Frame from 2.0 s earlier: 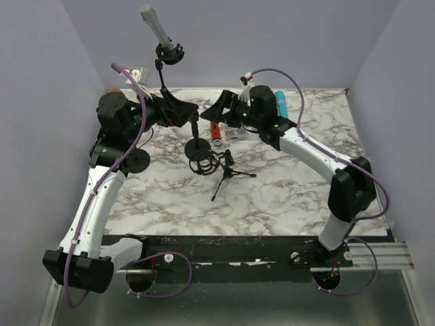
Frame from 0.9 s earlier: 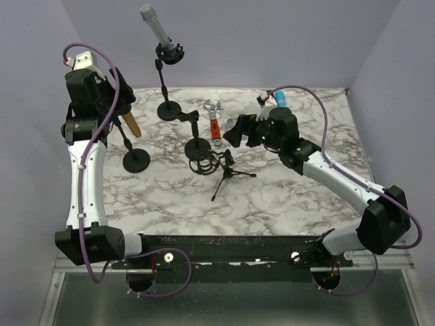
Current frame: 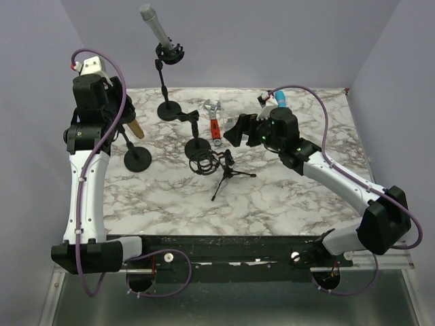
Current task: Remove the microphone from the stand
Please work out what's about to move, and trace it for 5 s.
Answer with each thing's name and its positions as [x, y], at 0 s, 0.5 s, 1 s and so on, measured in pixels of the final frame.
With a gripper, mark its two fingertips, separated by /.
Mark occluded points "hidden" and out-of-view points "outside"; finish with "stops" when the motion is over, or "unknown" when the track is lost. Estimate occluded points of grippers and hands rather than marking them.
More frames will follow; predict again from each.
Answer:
gold microphone: [128, 114] [138, 121] [151, 128] [168, 129] [170, 128] [173, 126] hidden hidden [177, 122] stops
black round-base stand with ring clip: [130, 141] [140, 148] [152, 155] [165, 152] [167, 151] [167, 151] [167, 151] [167, 151] [172, 152] stops
robot's left gripper: [117, 102]/[129, 98] [123, 110]/[136, 105] [141, 108]/[154, 106] [157, 115]/[170, 113] [150, 114]/[176, 112] [116, 134]/[146, 131] [105, 152]/[135, 147] [114, 160]/[142, 157] [139, 160]/[164, 159] [151, 139]/[176, 139] [153, 127]/[176, 131]
robot's right gripper: [224, 134]/[243, 131] [223, 136]/[241, 133] [222, 138]/[240, 135] [220, 137]/[238, 134] [199, 136]/[218, 127] [165, 125]/[191, 117] [154, 117]/[184, 112] [161, 111]/[176, 107] [165, 109]/[178, 101] [163, 115]/[174, 105] [163, 116]/[173, 106]

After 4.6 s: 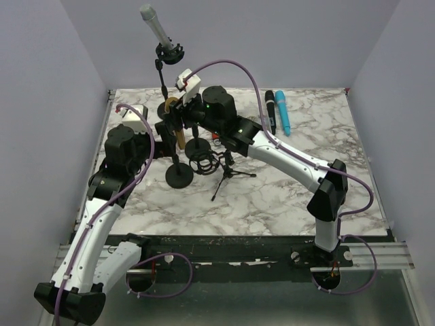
gold microphone: [176, 123] [176, 124] [177, 125] [180, 100] [209, 82] [237, 101] [250, 116] [256, 119] [258, 120] stops
robot's left gripper: [152, 136]/[176, 137] [156, 127]/[176, 130] [166, 129]/[172, 131] [165, 130]/[173, 132] [165, 130]/[175, 133] [161, 130]/[179, 136] [153, 128]/[179, 134] [157, 109]/[173, 112] [176, 113]/[178, 114] [178, 126]/[178, 126] [180, 135]/[181, 135]
robot's right gripper: [163, 115]/[174, 105] [163, 116]/[173, 106] [164, 114]/[174, 105] [167, 89]/[180, 80] [207, 55]/[224, 50] [240, 93]/[256, 90] [248, 101]/[264, 98] [255, 104]/[270, 101] stops

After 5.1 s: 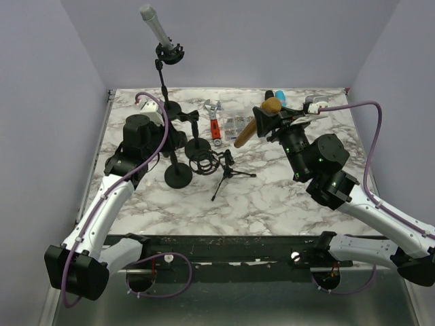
gold microphone: [258, 122] [263, 126] [298, 152] [301, 149] [300, 131] [297, 118] [294, 115] [298, 113] [298, 113] [297, 113] [302, 113]
robot's left gripper: [177, 135]/[183, 135] [163, 112]/[187, 115] [160, 126]/[184, 132] [167, 128]/[192, 139] [163, 127]/[190, 137] [167, 126]/[193, 136] [164, 126]/[190, 135] [165, 126]/[191, 134] [166, 126]/[192, 134] [169, 127]/[194, 134] [172, 128]/[196, 135]
robot's right gripper: [256, 106]/[272, 104] [259, 109]/[276, 108] [291, 127]/[306, 128] [302, 130]/[314, 130] [299, 108]/[311, 108] [295, 99]/[306, 98] [289, 99]/[300, 98] [294, 97]/[304, 99] [290, 98]/[303, 101] [289, 96]/[305, 102] [296, 92]/[314, 101]

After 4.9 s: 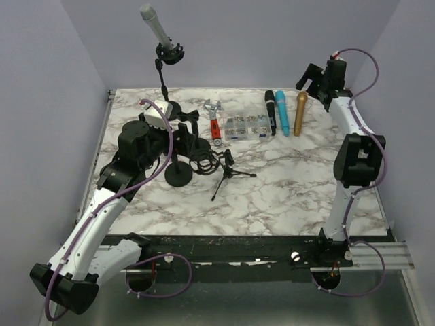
gold microphone: [300, 113] [308, 115] [311, 116] [306, 114] [301, 113] stops
silver microphone: [157, 29] [157, 29] [157, 29] [157, 29] [157, 29] [157, 29] [157, 28] [155, 23] [141, 11] [157, 73] [183, 115]
robot's left gripper: [171, 128]/[195, 135] [173, 128]/[197, 136] [159, 124]/[182, 126] [143, 75]/[161, 70] [146, 37]/[160, 34] [145, 25]/[157, 24] [152, 27]/[158, 27] [152, 21]/[156, 21] outside [154, 71]/[157, 70] [185, 109]/[187, 110]
robot's right gripper: [297, 86]/[315, 94] [264, 128]/[282, 133] [251, 138]/[267, 139] [253, 138]/[270, 138] [253, 142]/[269, 142] [252, 145]/[269, 144] [252, 144]/[269, 143] [252, 144]/[270, 143] [255, 142]/[273, 141] [250, 142]/[262, 143] [219, 145]/[222, 149]

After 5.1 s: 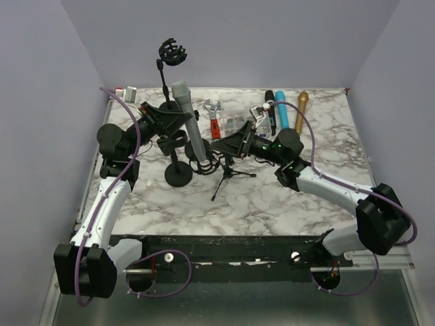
silver microphone: [189, 121] [191, 128] [198, 128] [209, 122] [281, 117] [302, 137] [318, 118] [316, 116] [310, 114] stops
robot's left gripper: [188, 112]/[190, 113] [192, 121]/[193, 122] [191, 123]/[192, 123] [189, 123]/[193, 124] stops
robot's right gripper: [211, 144]/[213, 146] [192, 150]/[194, 149] [191, 149]/[191, 148] [207, 137]/[211, 136] [276, 133]/[285, 134] [301, 151]/[309, 151] [315, 125]/[322, 127] [312, 125]/[319, 126] [305, 124]/[312, 125] [302, 123]/[309, 124] [297, 123]/[311, 124]

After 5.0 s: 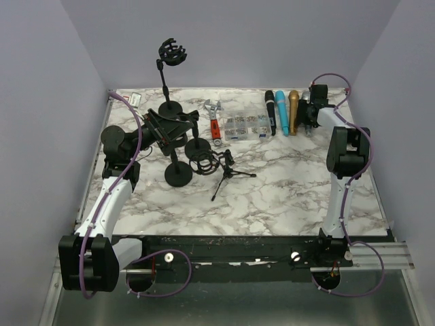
robot's left gripper: [187, 124]/[192, 123] [187, 124]/[192, 123] [187, 124]/[192, 123] [180, 115]/[191, 117] [160, 74]/[168, 67] [150, 53]/[155, 44] [149, 60]/[155, 52] [153, 66]/[157, 60] [153, 69]/[157, 64] [154, 69]/[158, 64] [157, 83]/[161, 78]
robot's right gripper: [297, 123]/[311, 124] [299, 119]/[316, 121] [289, 121]/[308, 126] [265, 157]/[281, 161] [266, 160]/[281, 162] [265, 163]/[280, 164] stops

